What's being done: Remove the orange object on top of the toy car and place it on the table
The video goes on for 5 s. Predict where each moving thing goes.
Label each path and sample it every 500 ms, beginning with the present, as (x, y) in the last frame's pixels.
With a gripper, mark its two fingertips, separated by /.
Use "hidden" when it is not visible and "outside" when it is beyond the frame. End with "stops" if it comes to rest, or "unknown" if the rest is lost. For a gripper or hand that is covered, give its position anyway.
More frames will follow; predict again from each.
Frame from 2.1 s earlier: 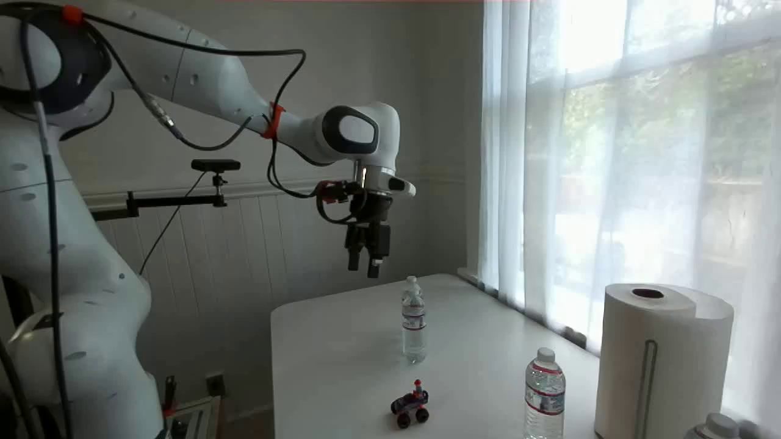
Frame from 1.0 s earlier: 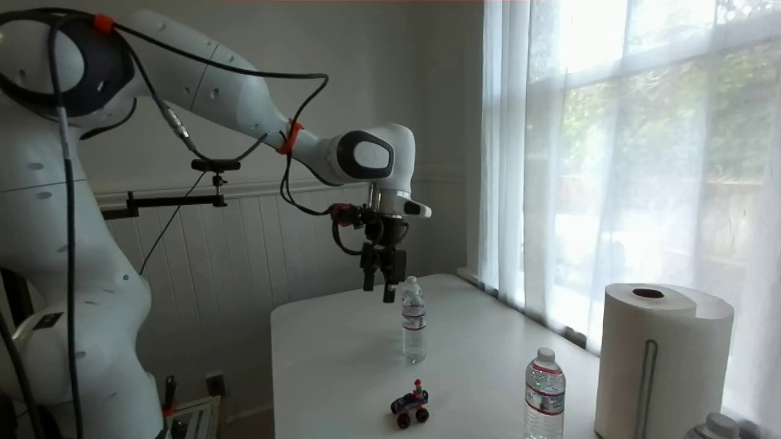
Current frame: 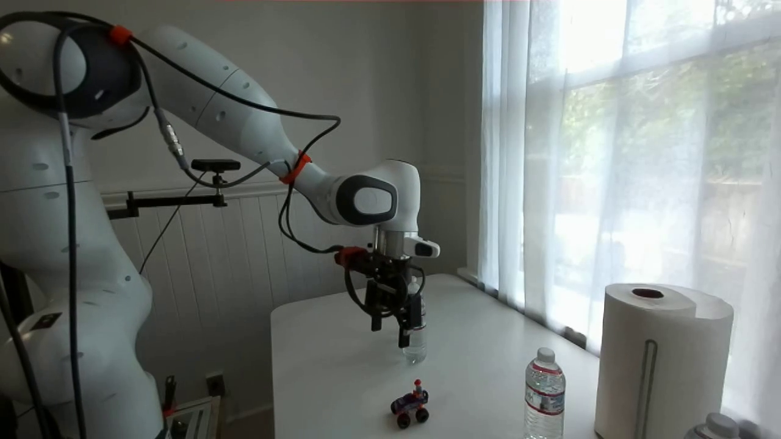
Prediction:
gripper: (404, 346)/(378, 331) (404, 346)/(378, 331) (404, 351)/(379, 336) (412, 362)/(386, 345) (416, 373)/(391, 354) (417, 375)/(393, 356) (415, 389)/(396, 366) (422, 389)/(405, 367) (421, 390)/(412, 378) (423, 389)/(414, 377) (422, 386)/(419, 382)

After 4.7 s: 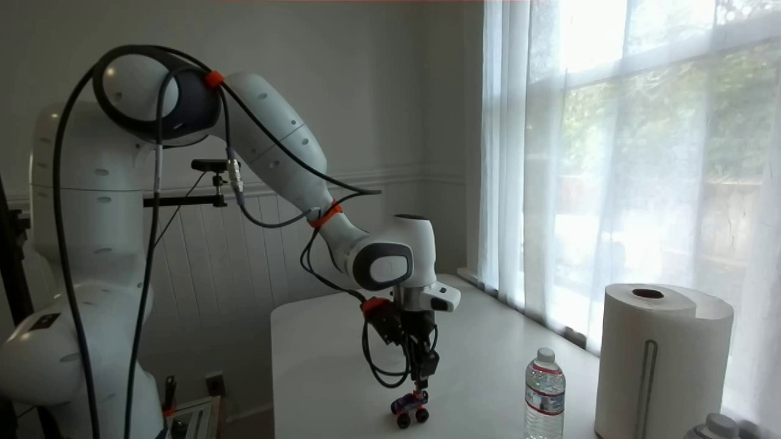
small orange toy figure: (417, 389) (418, 389) (419, 387) (408, 386) (387, 391) (373, 404) (372, 414) (372, 418) (372, 421) stops
gripper: (423, 387)/(416, 379) (422, 385)/(419, 382) (422, 384)/(419, 381) (412, 382)/(409, 379) (391, 387)/(389, 384) (375, 401)/(372, 397) (375, 410)/(373, 406) (376, 416)/(374, 411) (376, 418)/(374, 413) (377, 421)/(374, 416) (381, 427)/(373, 409)

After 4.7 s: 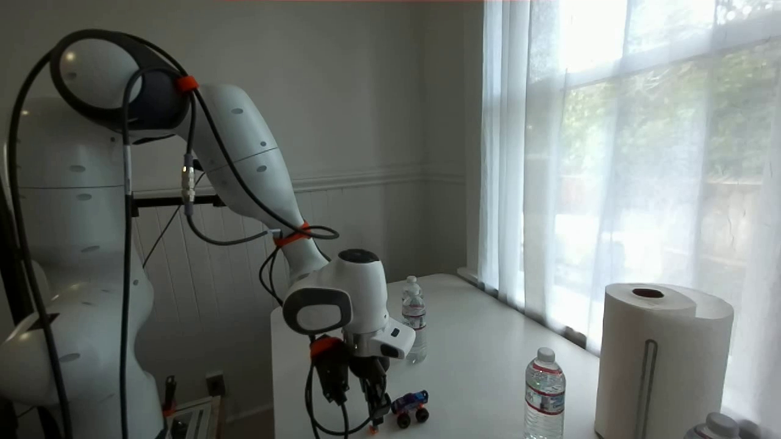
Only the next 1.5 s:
gripper: (378, 422)/(375, 415) (383, 428)/(372, 405) (400, 422)/(383, 394) (404, 392)/(386, 368)

